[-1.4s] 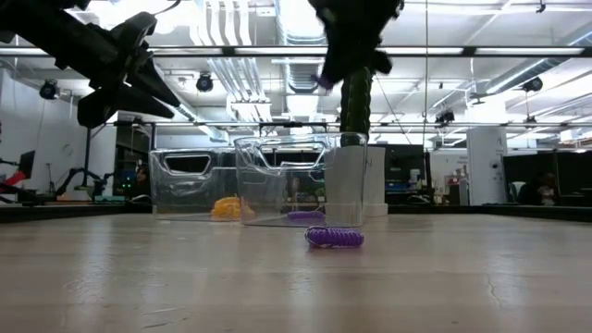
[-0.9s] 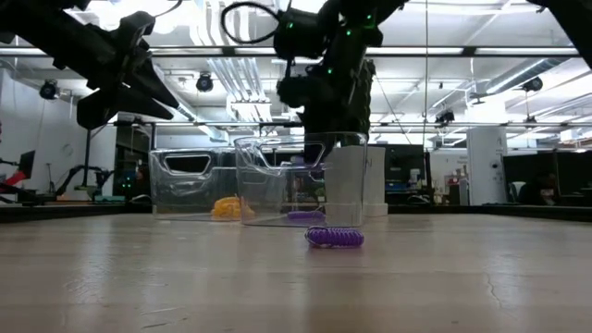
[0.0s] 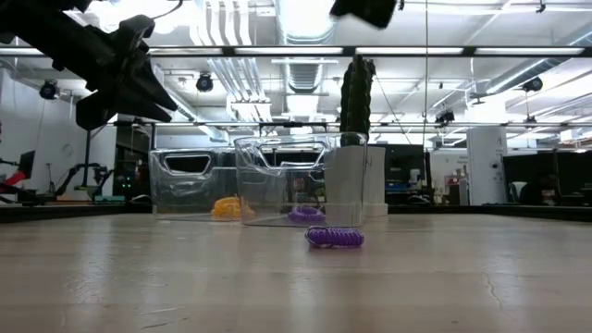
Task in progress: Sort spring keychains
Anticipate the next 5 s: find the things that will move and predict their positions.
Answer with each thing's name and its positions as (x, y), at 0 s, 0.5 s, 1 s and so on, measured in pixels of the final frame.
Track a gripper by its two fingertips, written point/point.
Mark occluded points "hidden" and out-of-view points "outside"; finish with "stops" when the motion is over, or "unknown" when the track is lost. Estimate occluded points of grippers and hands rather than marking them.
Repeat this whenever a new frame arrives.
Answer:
purple spring keychain: (334, 237) (334, 237) (334, 237) (334, 237) (334, 237) (334, 237) (365, 238) (395, 186) (414, 105) hidden hidden
robot's left gripper: (169, 113)/(175, 105) (169, 113)/(174, 105) (167, 116)/(172, 108) (166, 116)/(171, 109) (166, 117)/(169, 110) (165, 117)/(168, 109) (164, 117)/(168, 109) (164, 117)/(167, 109) (164, 117)/(168, 109) (162, 123)/(166, 115) (161, 125)/(165, 118)
robot's right gripper: (328, 13)/(329, 30) (354, 38)/(361, 62) (347, 124)/(365, 139) (335, 169)/(362, 177) (343, 218)/(373, 220) (345, 257)/(372, 254) (384, 261)/(385, 261) (408, 233)/(408, 233) (395, 30)/(395, 30) outside outside

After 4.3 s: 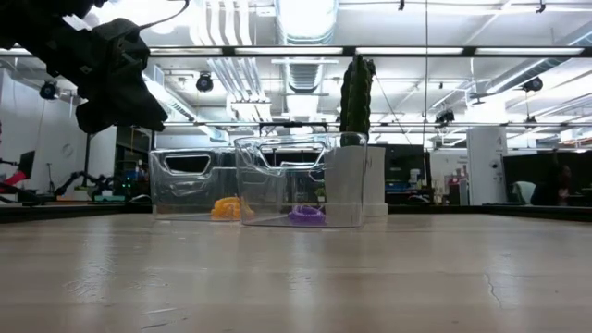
purple spring keychain: hidden hidden (320, 58) (313, 113) (305, 167) (300, 211) stops
robot's left gripper: (163, 121)/(166, 113) (161, 126)/(164, 119) (163, 119)/(166, 111) (162, 98)/(164, 88) (158, 95)/(160, 85) (155, 84)/(155, 73) (129, 46)/(126, 33) (126, 58)/(123, 45) (126, 64)/(123, 52) (130, 40)/(121, 28) (128, 42)/(119, 32)
robot's right gripper: outside outside (323, 54)/(323, 54) (317, 137)/(317, 137) (307, 183)/(308, 183) (304, 187)/(312, 186) (324, 88)/(330, 90) (377, 18)/(379, 25) outside outside outside

